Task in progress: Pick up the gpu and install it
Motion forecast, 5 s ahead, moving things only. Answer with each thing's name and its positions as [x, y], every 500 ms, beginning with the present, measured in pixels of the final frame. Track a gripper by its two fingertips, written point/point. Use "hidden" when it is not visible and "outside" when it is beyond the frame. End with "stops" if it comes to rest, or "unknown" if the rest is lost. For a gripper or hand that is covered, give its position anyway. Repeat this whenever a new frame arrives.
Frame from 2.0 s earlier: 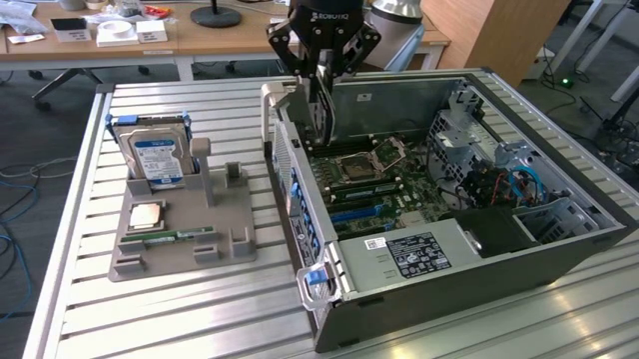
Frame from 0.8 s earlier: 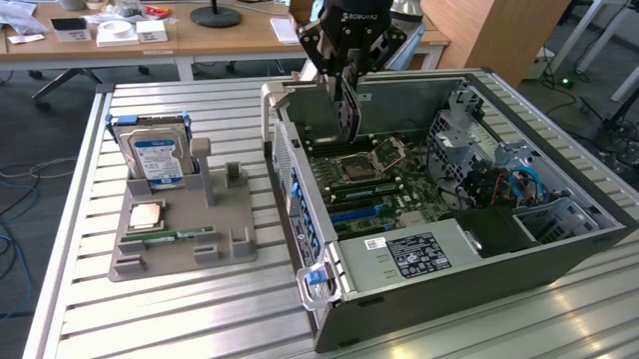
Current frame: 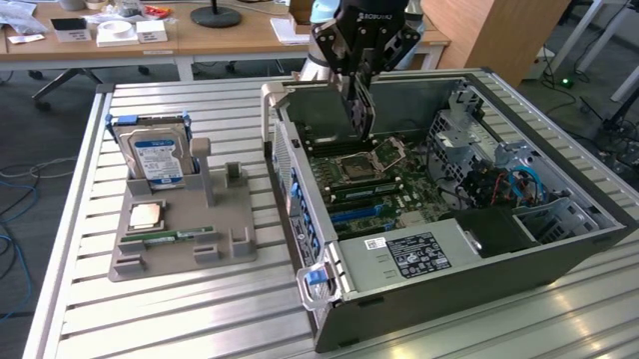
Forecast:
graphics card: [355, 101] [363, 100] [370, 99] [378, 98] [384, 98] [386, 97] [389, 97] [391, 97] [394, 97] stops
gripper: [359, 94]/[348, 95] [366, 94]/[355, 94] [373, 93]/[362, 94] [381, 92]/[370, 93] [388, 92]/[377, 92] [394, 91]/[383, 92] [395, 91]/[384, 92] [395, 91]/[384, 92] [397, 91]/[386, 92] [400, 91]/[390, 92] [403, 91]/[392, 92]

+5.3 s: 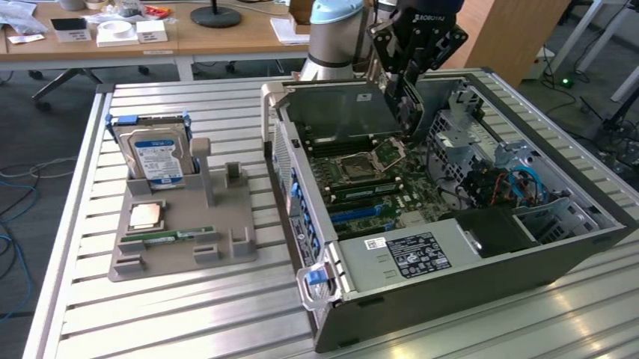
graphics card: [400, 97] [403, 97] [405, 97] [407, 97] [411, 96] [417, 94] [423, 93] [429, 92] [435, 92] [440, 92] [445, 91]
gripper: [404, 91]/[394, 92] [406, 91]/[396, 91] [408, 91]/[398, 91] [411, 91]/[400, 91] [415, 90]/[405, 91] [421, 90]/[411, 91] [429, 90]/[419, 90] [435, 89]/[425, 90] [441, 89]/[431, 89] [447, 88]/[437, 89] [452, 88]/[443, 88]

